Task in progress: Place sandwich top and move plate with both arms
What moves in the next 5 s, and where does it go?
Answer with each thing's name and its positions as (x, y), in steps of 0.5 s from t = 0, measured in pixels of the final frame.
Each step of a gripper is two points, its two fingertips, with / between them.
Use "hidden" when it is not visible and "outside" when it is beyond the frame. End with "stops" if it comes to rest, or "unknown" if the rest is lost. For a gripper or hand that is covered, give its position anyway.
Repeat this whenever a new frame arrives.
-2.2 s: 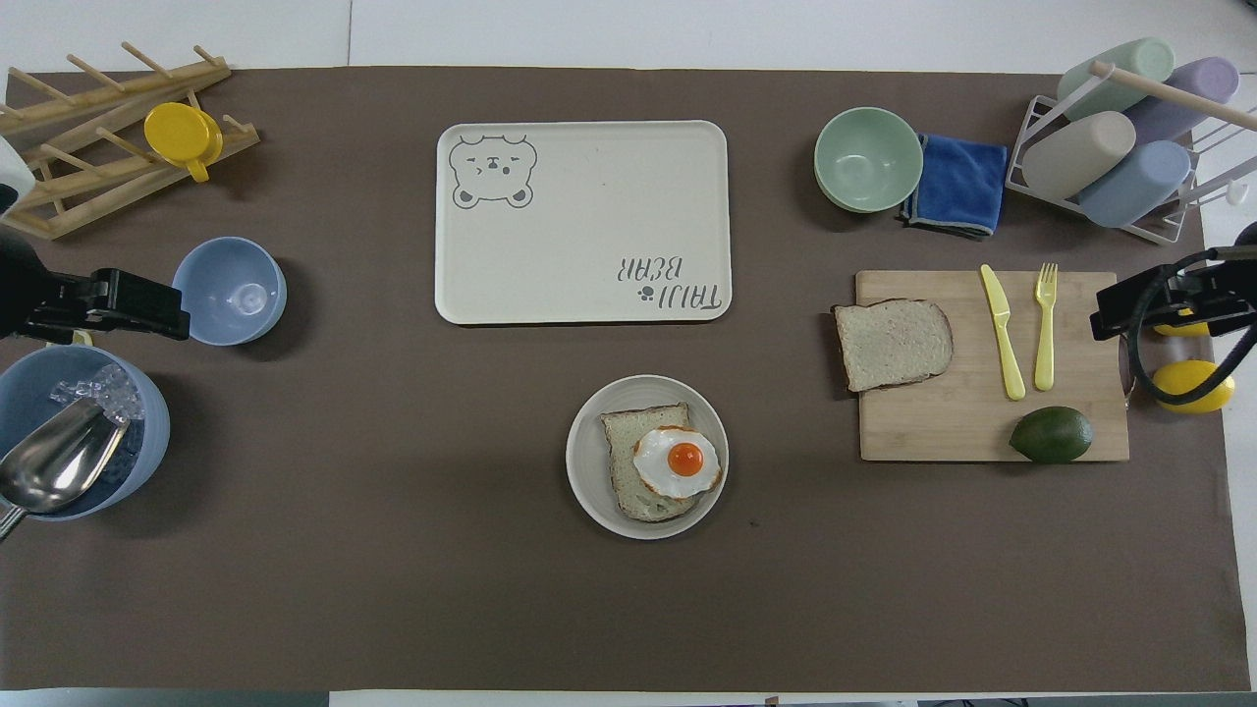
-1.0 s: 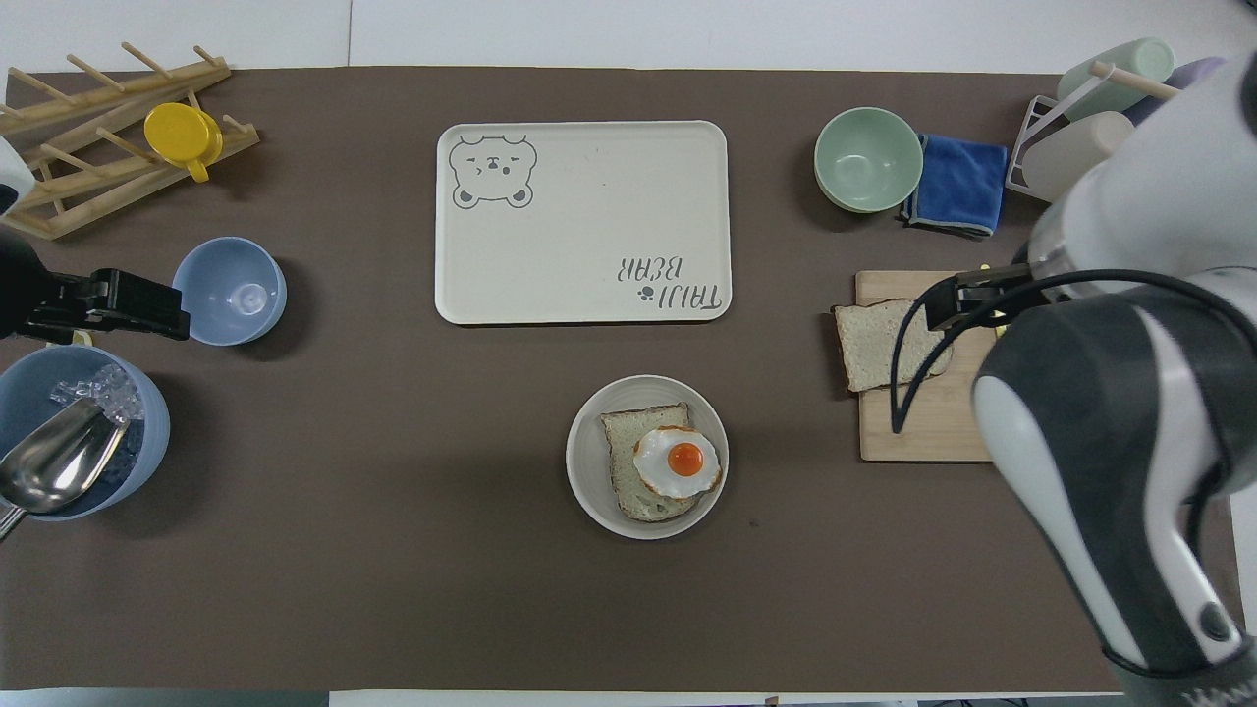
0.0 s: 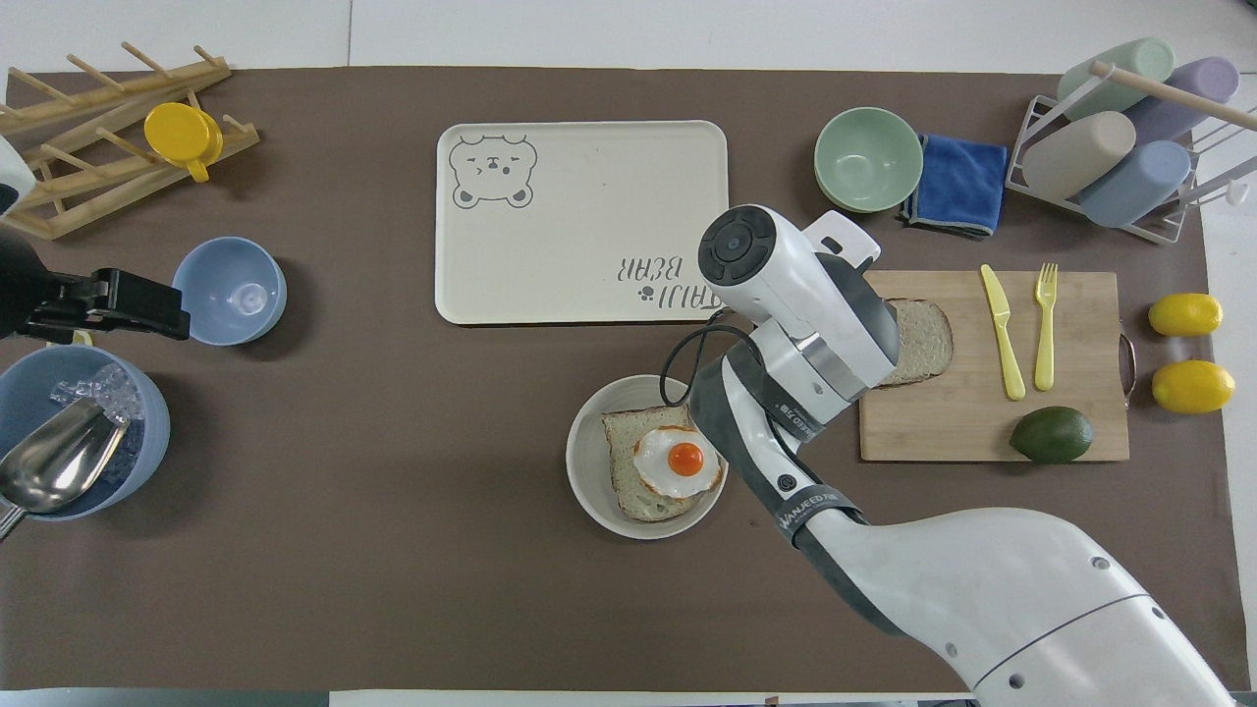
plain bread slice: (892, 344) (892, 344) (892, 344) (869, 352) (803, 392) (663, 440) (657, 448) (653, 451) stops
robot's right gripper: (874, 337)/(803, 341) (881, 352)/(818, 358) (871, 353)/(846, 356) (854, 362)/(845, 364) (734, 448)/(728, 449) (655, 450)/(648, 451) (659, 460)/(653, 460) (651, 463)/(644, 464) (651, 460)/(603, 458) (736, 406)/(648, 394) (971, 339)/(874, 327)

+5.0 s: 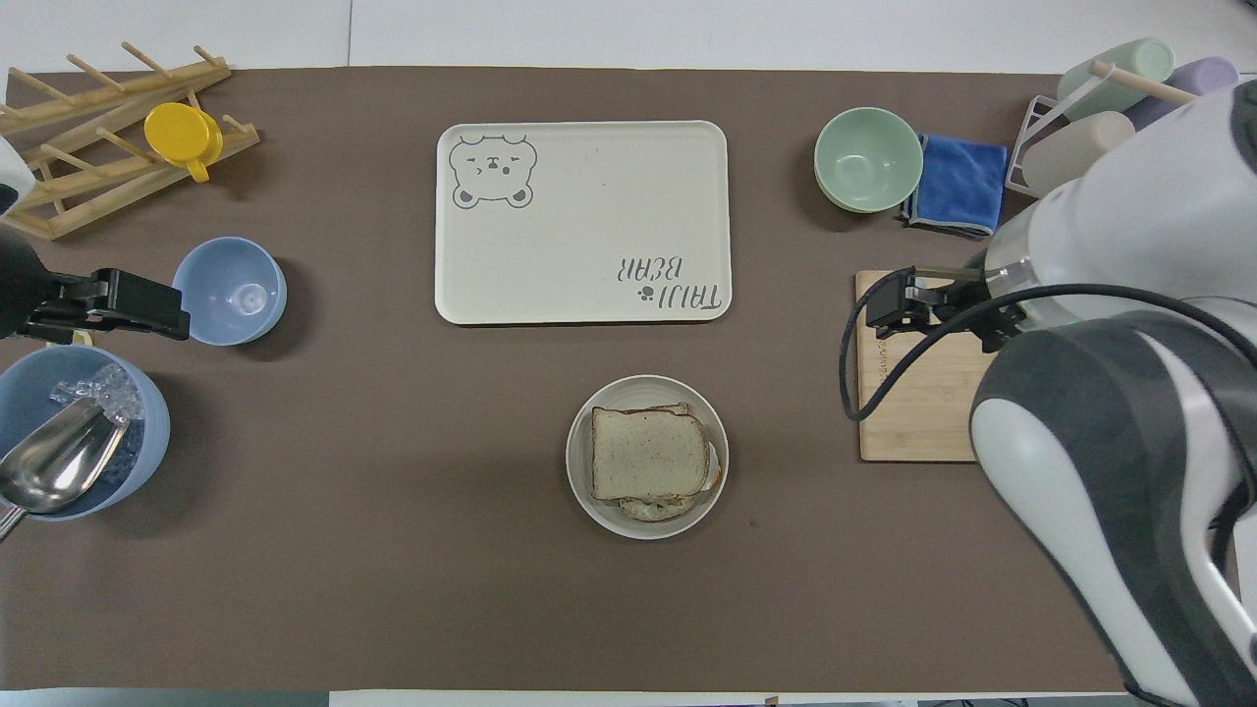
robot's left gripper: (177, 323)/(65, 328) (177, 323)/(65, 328) (177, 323)/(65, 328) (183, 324)/(72, 328) (252, 327)/(149, 333) (404, 354)/(319, 355) (515, 387)/(441, 383) (559, 416)/(492, 416) (566, 430)/(508, 430) (578, 437)/(530, 438) (580, 441)/(547, 441)
robot's right gripper: (971, 339)/(874, 327) (1072, 340)/(970, 325) (1136, 332)/(1029, 323) (1143, 339)/(1035, 330) (1180, 331)/(1072, 327) (1202, 332)/(1095, 327) (1195, 328)/(1088, 327) (1184, 323)/(1076, 327) (1210, 315)/(1101, 315) (1226, 314)/(1117, 312) (1236, 316)/(1126, 312)

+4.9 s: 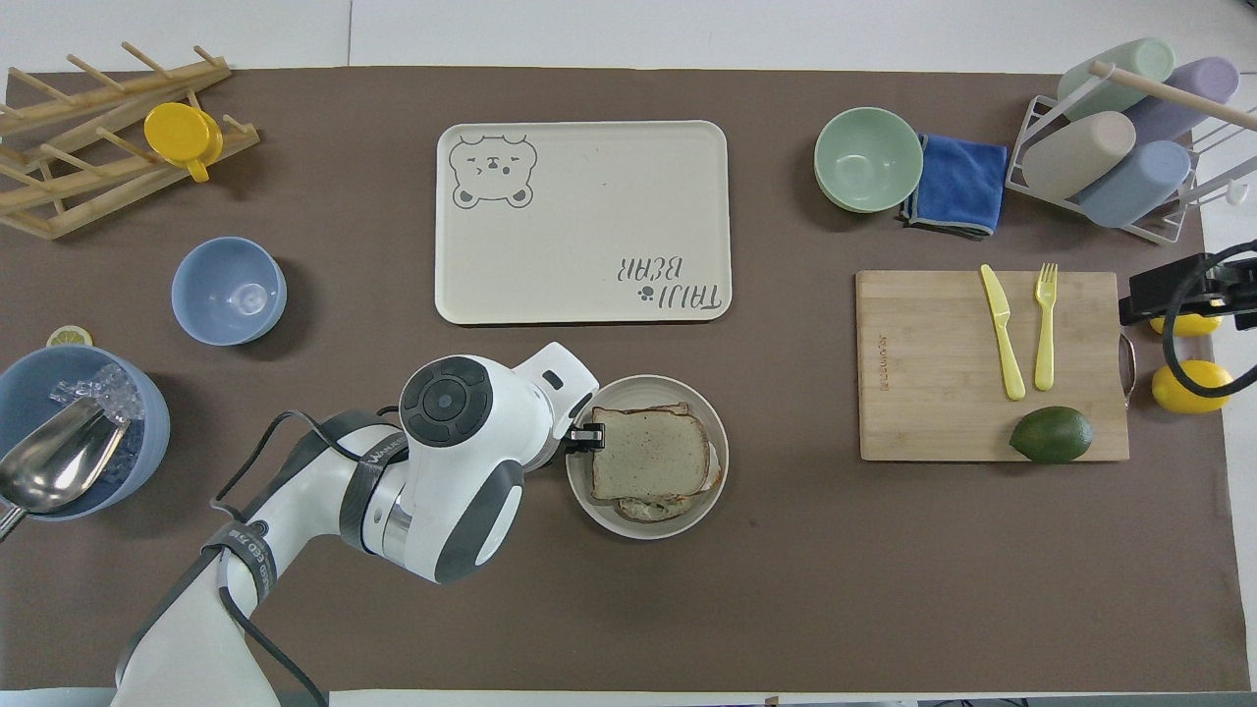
plain bread slice: (648, 454) (646, 452) (644, 450) (623, 381) (601, 326) (574, 248) (565, 217) stops
round white plate: (646, 456) (645, 452) (644, 448) (619, 381) (599, 328) (573, 252) (567, 219) stops
bread slice with egg: (652, 464) (650, 460) (648, 456) (625, 389) (605, 336) (580, 259) (573, 224) stops
fried egg: (678, 462) (677, 457) (676, 452) (653, 383) (634, 328) (607, 249) (599, 215) stops
robot's left gripper: (581, 440)/(545, 441) (570, 442)/(567, 442) (568, 439)/(565, 439) (544, 391)/(541, 391) (507, 317)/(504, 318) (487, 254)/(484, 255) (491, 231)/(489, 232) (497, 238)/(495, 239) (495, 221)/(446, 235) (386, 187)/(311, 201) (285, 214)/(191, 230)

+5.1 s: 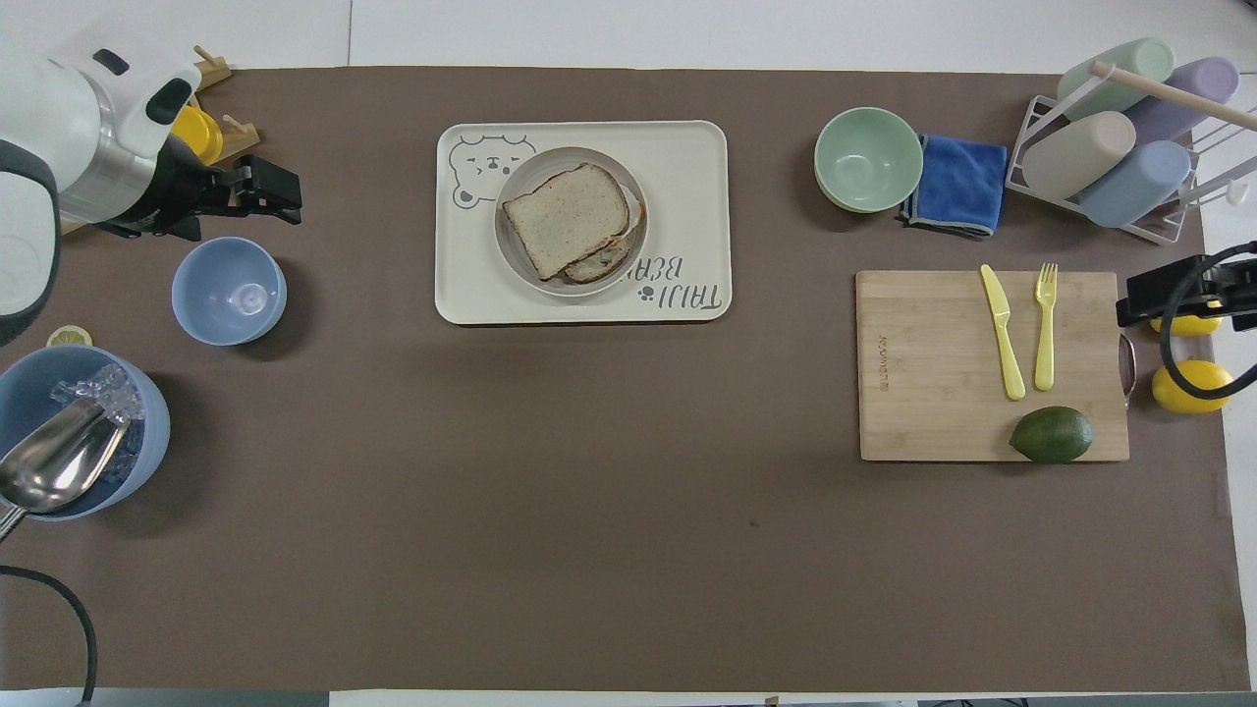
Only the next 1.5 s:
robot's left gripper: (276, 227)/(179, 243) (254, 334)/(150, 343) (237, 323)/(130, 327) (237, 331)/(131, 334)

